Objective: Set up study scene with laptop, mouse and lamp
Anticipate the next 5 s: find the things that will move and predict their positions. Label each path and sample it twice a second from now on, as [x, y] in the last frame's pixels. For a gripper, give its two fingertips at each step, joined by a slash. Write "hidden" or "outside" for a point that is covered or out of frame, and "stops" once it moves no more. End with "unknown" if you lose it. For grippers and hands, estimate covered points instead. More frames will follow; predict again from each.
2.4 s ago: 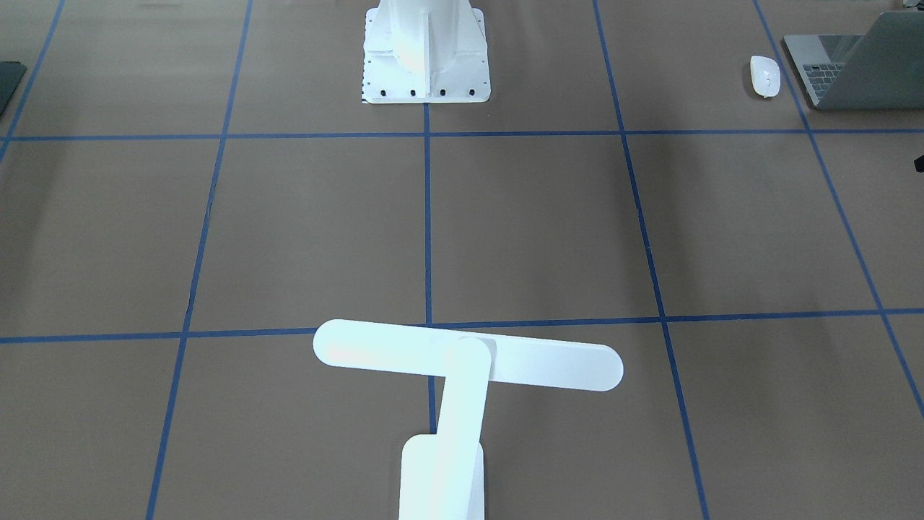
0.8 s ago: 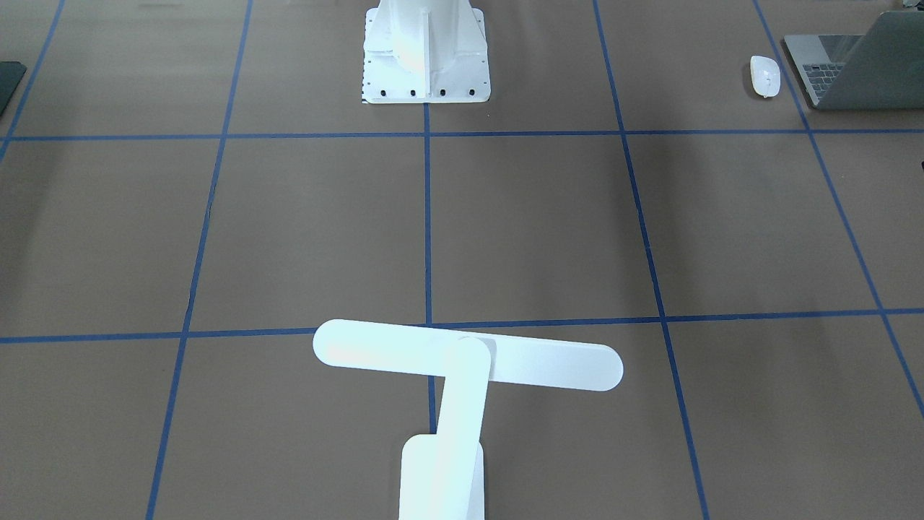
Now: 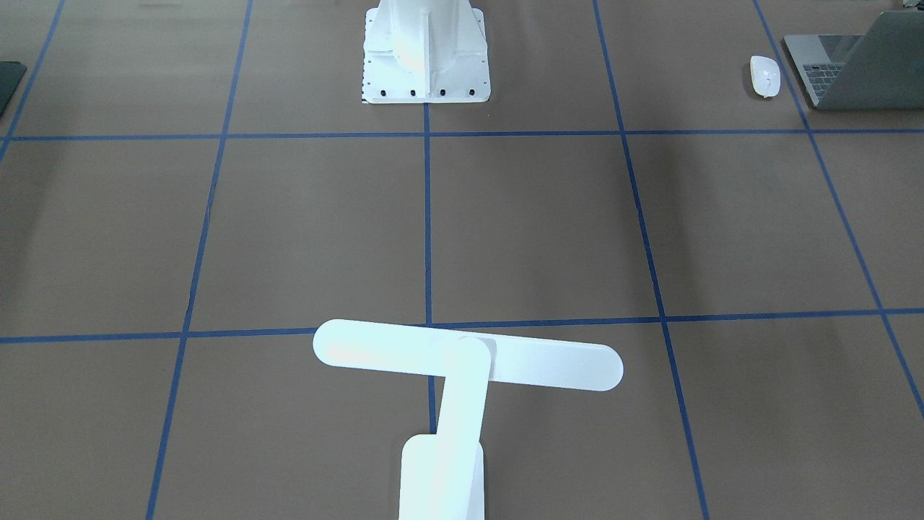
grey laptop: [868, 68] [868, 68] [868, 68] [868, 68] [868, 68] [868, 68] [868, 68] [869, 69] [872, 72] [875, 75] [885, 88]

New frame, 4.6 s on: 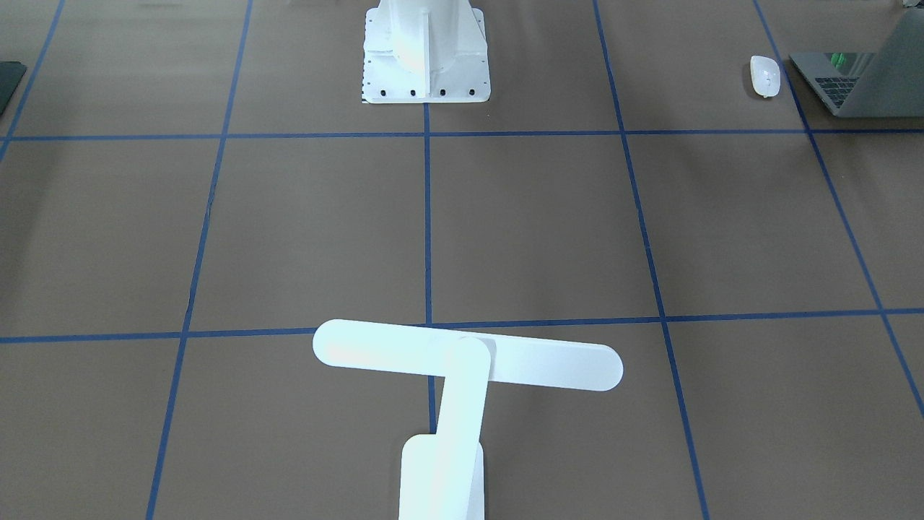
grey laptop: [878, 78] [888, 92] [893, 124] [893, 163] [880, 198] [840, 223] [749, 263] [649, 263] [594, 260] [560, 256] [534, 263]
robot's left gripper: outside outside outside outside outside outside [822, 229]/[823, 231] [696, 231]/[698, 233] [621, 208]/[622, 209] [578, 208]/[578, 209] [556, 236]/[556, 238]

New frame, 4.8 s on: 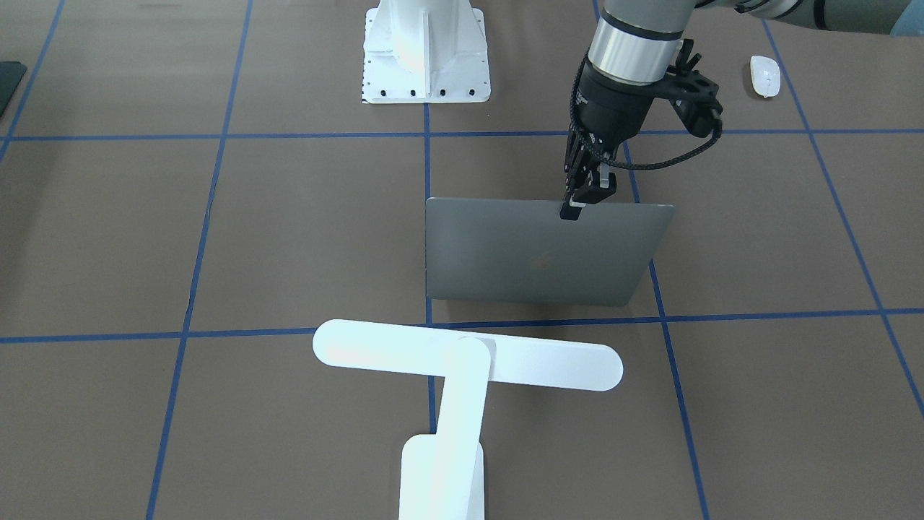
grey laptop: [540, 254] [527, 275] [513, 295] [510, 306] [511, 314] stops
robot's left gripper: [565, 221]/[565, 223] [542, 254]/[542, 256] [531, 292]/[531, 293] [530, 312]/[530, 314] [536, 319]/[536, 321] [538, 319]/[539, 326] [535, 293]/[543, 338] [549, 252]/[553, 299] [620, 191]/[602, 224] [701, 151]/[671, 176] [800, 122]/[756, 136]

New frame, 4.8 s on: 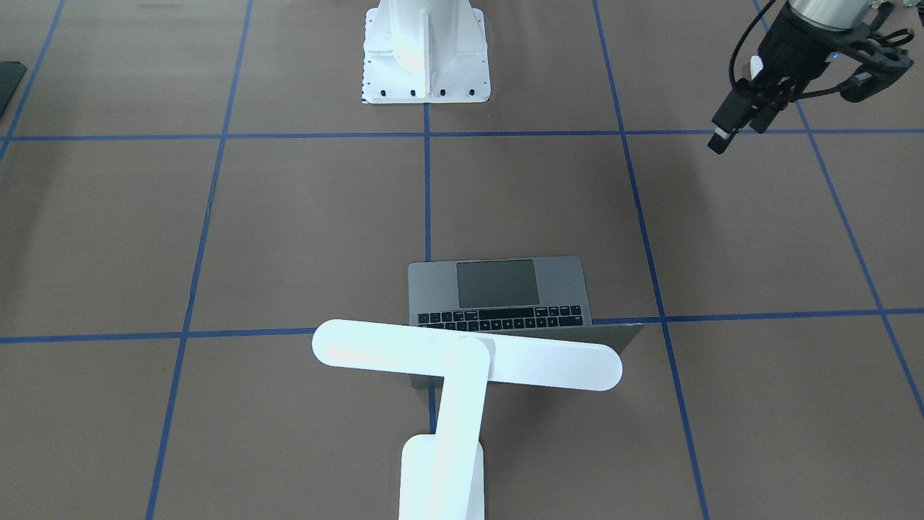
robot's left gripper: [751, 134]/[712, 153] [866, 113]/[815, 120] outside/[884, 121] outside/[918, 118] outside/[912, 114] stops

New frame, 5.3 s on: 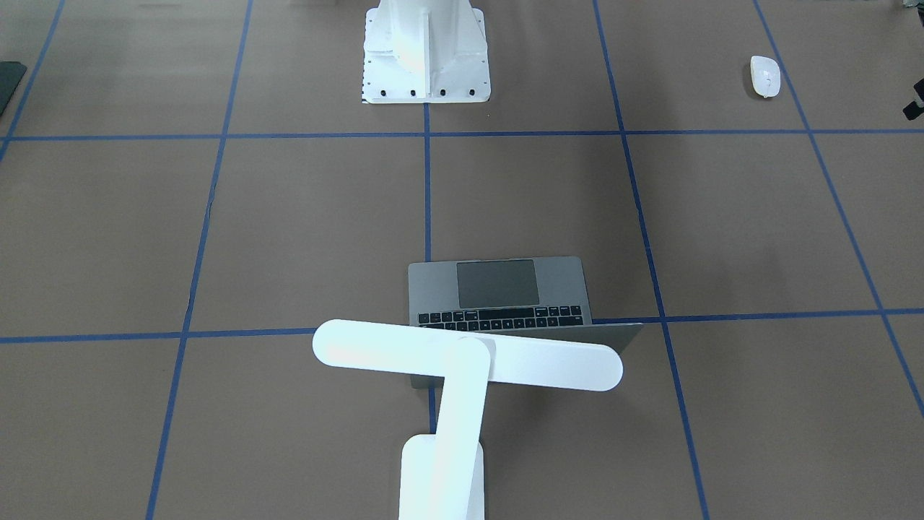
black mouse pad: [7, 81] [7, 81] [7, 81] [7, 81] [7, 81] [8, 80] [10, 78] [11, 85] [16, 119] [23, 164] [47, 203]

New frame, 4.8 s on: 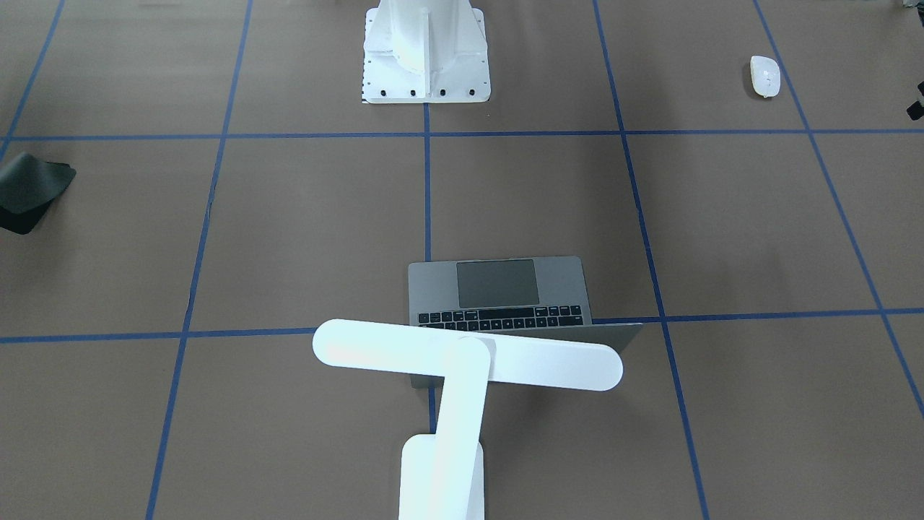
black mouse pad: [27, 189] [72, 222] [116, 255] [160, 287] [233, 288] [255, 292] [261, 299] [275, 302] [297, 301] [318, 301] [331, 300]
robot's right gripper: outside outside [40, 252]/[40, 252] [127, 261]/[127, 261] [221, 267]/[221, 266] [249, 280]/[249, 279] [242, 314]/[242, 314] [258, 344]/[258, 344] [300, 334]/[300, 334] [333, 325]/[333, 324] [331, 326]/[331, 324]

